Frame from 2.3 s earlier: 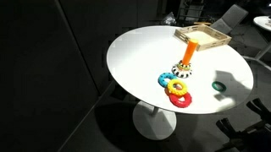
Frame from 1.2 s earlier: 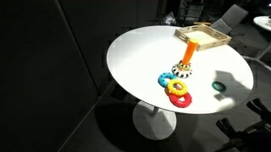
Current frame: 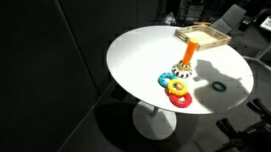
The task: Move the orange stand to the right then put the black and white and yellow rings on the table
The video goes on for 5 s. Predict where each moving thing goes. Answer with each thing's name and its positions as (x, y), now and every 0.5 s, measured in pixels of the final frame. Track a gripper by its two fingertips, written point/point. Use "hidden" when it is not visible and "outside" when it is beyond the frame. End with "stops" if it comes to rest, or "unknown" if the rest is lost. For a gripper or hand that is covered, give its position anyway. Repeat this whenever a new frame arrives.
orange stand with striped base: (186, 60) (186, 60) (186, 60) (186, 60) (186, 60) (185, 59) (184, 57) (188, 55) (201, 50) (212, 47) (214, 49)
black and white ring: (185, 64) (185, 64) (185, 64) (185, 64) (185, 64) (184, 63) (183, 62) (187, 60) (199, 55) (209, 52) (211, 54)
yellow-green ring: (184, 67) (184, 67) (184, 67) (184, 67) (184, 67) (183, 66) (182, 65) (186, 63) (198, 58) (209, 55) (211, 57)
gripper: (256, 27)/(242, 31) (254, 26)/(240, 31) (235, 36)/(222, 40) (212, 49)/(201, 51) (199, 54)/(189, 58) (191, 53)/(183, 59) (186, 54)/(183, 57) (189, 52)/(186, 56) (204, 47)/(200, 51) (216, 44)/(211, 47) (218, 48)/(213, 49)

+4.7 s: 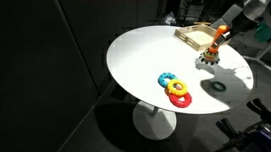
orange stand with striped base: (214, 46) (214, 50) (217, 55) (218, 58) (218, 59) (218, 59) (218, 59) (218, 59) (218, 59) (217, 58) (217, 56)
black and white ring: (212, 52) (211, 56) (214, 61) (215, 63) (216, 64) (216, 64) (216, 64) (216, 64) (215, 64) (214, 63) (214, 61)
yellow-green ring: (211, 54) (211, 58) (213, 63) (214, 65) (214, 66) (214, 66) (214, 66) (214, 66) (214, 66) (213, 65) (213, 64)
gripper: (218, 45)/(213, 48) (218, 49)/(213, 50) (222, 54)/(216, 55) (227, 56)/(216, 59) (231, 58)/(219, 63) (230, 59)/(218, 64) (226, 60)/(214, 64) (223, 61)/(211, 66) (221, 61)/(210, 66) (218, 61)/(210, 64) (218, 60)/(210, 63)

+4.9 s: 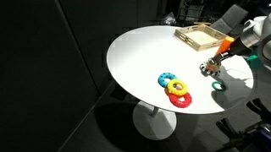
gripper: (218, 61)/(210, 64) (218, 57)/(210, 60) (217, 62)/(209, 64) (223, 59)/(214, 62) (226, 57)/(214, 62) (226, 55)/(213, 60) (226, 56)/(214, 61) (229, 57)/(216, 61) (229, 57)/(216, 61) (226, 58)/(214, 62) (227, 59)/(214, 63)

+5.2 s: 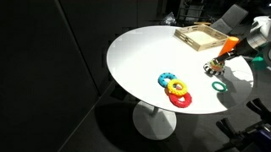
yellow-green ring: (217, 64) (217, 63) (216, 63) (215, 63) (215, 63) (215, 63) (215, 63) (215, 63) (215, 63) (215, 62) (215, 59)
gripper: (227, 60)/(214, 63) (223, 61)/(214, 64) (222, 60)/(214, 62) (221, 60)/(213, 63) (222, 60)/(213, 63) (226, 58)/(213, 62) (227, 57)/(214, 61) (225, 58)/(212, 62) (221, 61)/(211, 64) (220, 60)/(211, 63) (219, 58)/(210, 61)

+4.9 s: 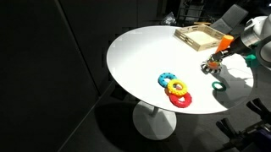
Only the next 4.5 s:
black and white ring: (216, 58) (217, 51) (219, 43) (221, 35) (222, 28) (219, 35) (223, 49) (224, 63) (221, 71) (218, 76)
yellow-green ring: (215, 60) (216, 53) (219, 45) (221, 37) (222, 30) (219, 38) (222, 51) (223, 65) (221, 73) (218, 79)
gripper: (220, 58)/(210, 61) (220, 53)/(211, 55) (223, 46)/(213, 48) (226, 38)/(215, 39) (226, 30)/(215, 31) (221, 39)/(210, 39) (226, 51)/(216, 52) (227, 65)/(218, 67) (225, 73)/(216, 75) (225, 75)/(214, 79)

